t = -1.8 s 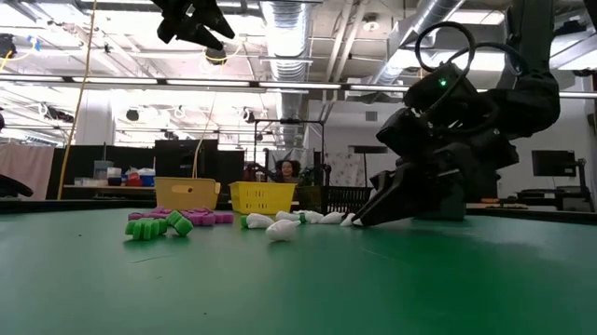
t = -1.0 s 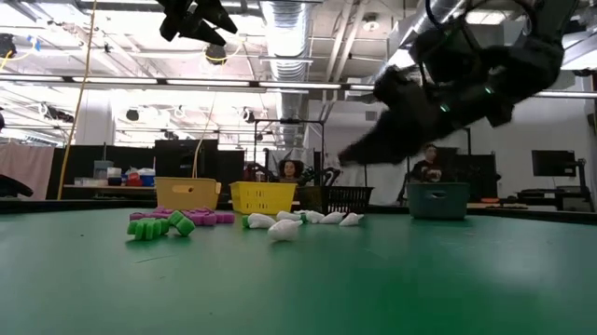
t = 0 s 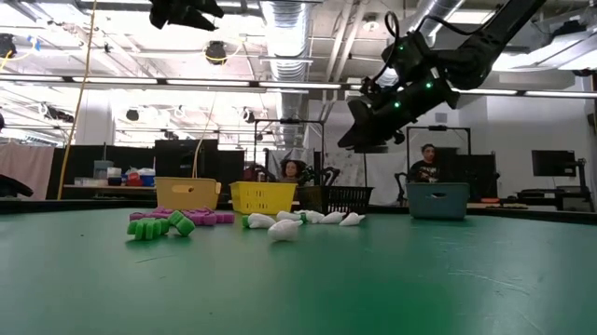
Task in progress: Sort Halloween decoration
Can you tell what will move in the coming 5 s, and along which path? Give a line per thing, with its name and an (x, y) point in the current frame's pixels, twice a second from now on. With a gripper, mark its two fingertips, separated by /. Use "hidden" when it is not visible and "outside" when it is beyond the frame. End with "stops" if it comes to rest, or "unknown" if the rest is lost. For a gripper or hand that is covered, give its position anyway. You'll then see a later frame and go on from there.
white toy ghost: (303, 215) (303, 215) (303, 215) (303, 215) (303, 215) (303, 215) hidden hidden hidden (314, 161) (336, 163)
white toy ghost: (314, 217) (314, 217) (314, 217) (314, 217) (314, 217) (314, 217) (327, 218) stops
robot's left gripper: (215, 29)/(224, 17) (215, 29)/(224, 17) (215, 29)/(224, 17) (215, 30)/(223, 18) (214, 31)/(223, 19) (210, 38)/(219, 26) stops
robot's right gripper: (339, 146)/(346, 148) (339, 149)/(345, 151) (338, 150)/(346, 153) (317, 130)/(319, 138) (308, 167)/(308, 169) (297, 212)/(295, 212) (311, 233)/(308, 232) (312, 235)/(311, 235) (308, 212)/(308, 212) (304, 157)/(305, 158) (327, 162)/(330, 163)

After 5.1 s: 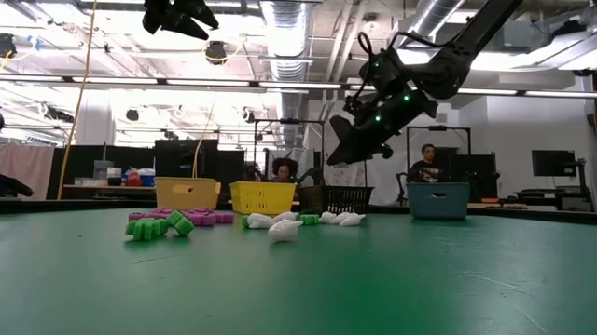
white toy ghost: (352, 220) (352, 220) (352, 220) (352, 220) (352, 220) (353, 220) (355, 220) (359, 220) (361, 220) (360, 206) (354, 187)
robot's left gripper: (209, 38)/(219, 26) (209, 38)/(219, 26) (209, 38)/(219, 27) (209, 38)/(219, 27) (209, 39)/(219, 27) (208, 41)/(219, 30) (210, 48)/(222, 38) stops
robot's right gripper: (330, 164)/(333, 165) (330, 167)/(335, 168) (319, 157)/(326, 161) (323, 145)/(320, 153) (356, 180)/(344, 180) (357, 203)/(343, 200) (360, 238)/(346, 234) (368, 259)/(359, 256) (360, 257)/(356, 256) (345, 210)/(343, 210) (333, 163)/(333, 163)

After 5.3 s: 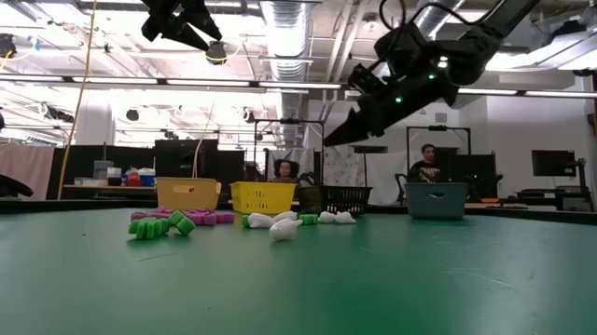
robot's right gripper: (324, 145)/(324, 145) (332, 158)/(332, 158) (330, 177)/(332, 178) (320, 133)/(321, 138) (359, 151)/(354, 155) (370, 193)/(359, 192) (355, 202)/(339, 197) (346, 224)/(329, 217) (347, 229)/(334, 226) (342, 229)/(339, 228) (340, 215)/(338, 215)

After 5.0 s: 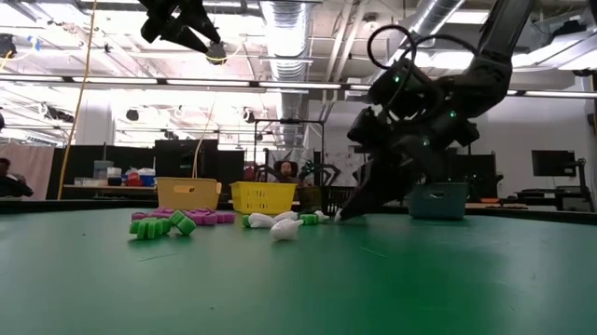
white toy ghost: (319, 217) (319, 217) (319, 217) (319, 217) (319, 217) (319, 217) (319, 217) (319, 217) hidden (317, 218) (317, 201)
robot's left gripper: (209, 51)/(221, 41) (209, 50)/(221, 40) (211, 47)/(223, 37) (214, 45)/(225, 35) (217, 42)/(226, 30) (216, 55)/(226, 41) (210, 69)/(220, 52) (208, 71)/(218, 55) stops
robot's right gripper: (340, 215)/(338, 215) (329, 159)/(331, 159) (321, 155)/(323, 156) (325, 169)/(328, 170) (313, 149)/(320, 156) (299, 148)/(301, 153) (313, 193)/(319, 196) (306, 221)/(314, 223) (327, 239)/(334, 236) (332, 238)/(334, 236) (325, 223)/(328, 223)

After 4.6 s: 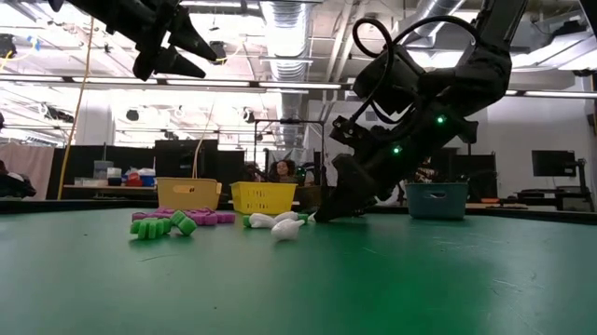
white toy ghost: (317, 218) (317, 197) hidden hidden hidden hidden hidden hidden hidden hidden hidden
robot's right gripper: (332, 238)/(334, 237) (325, 216)/(328, 216) (326, 163)/(329, 164) (342, 166)/(347, 168) (324, 156)/(332, 161) (302, 139)/(306, 145) (296, 147)/(296, 150) (275, 182)/(275, 182) (290, 218)/(290, 215) (310, 234)/(312, 229) (314, 232)/(317, 229)

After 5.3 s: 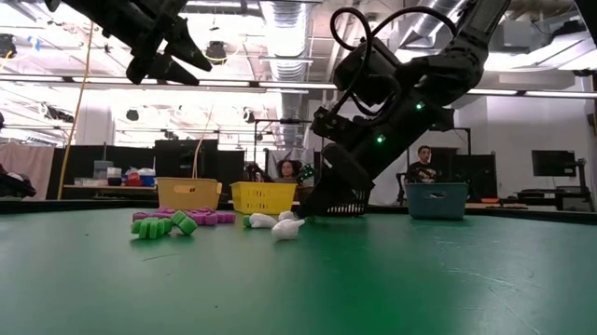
green toy decoration: (307, 217) (322, 175) (404, 212) (415, 215) (425, 218) hidden hidden hidden hidden hidden hidden
robot's right gripper: (313, 228)/(316, 227) (314, 168)/(317, 169) (383, 148)/(387, 147) (402, 158)/(405, 159) (419, 169)/(422, 170) (412, 201)/(425, 202) (424, 238)/(440, 236) (423, 218)/(424, 218) (415, 150)/(416, 151) (431, 161)/(443, 164) (390, 132)/(402, 142)

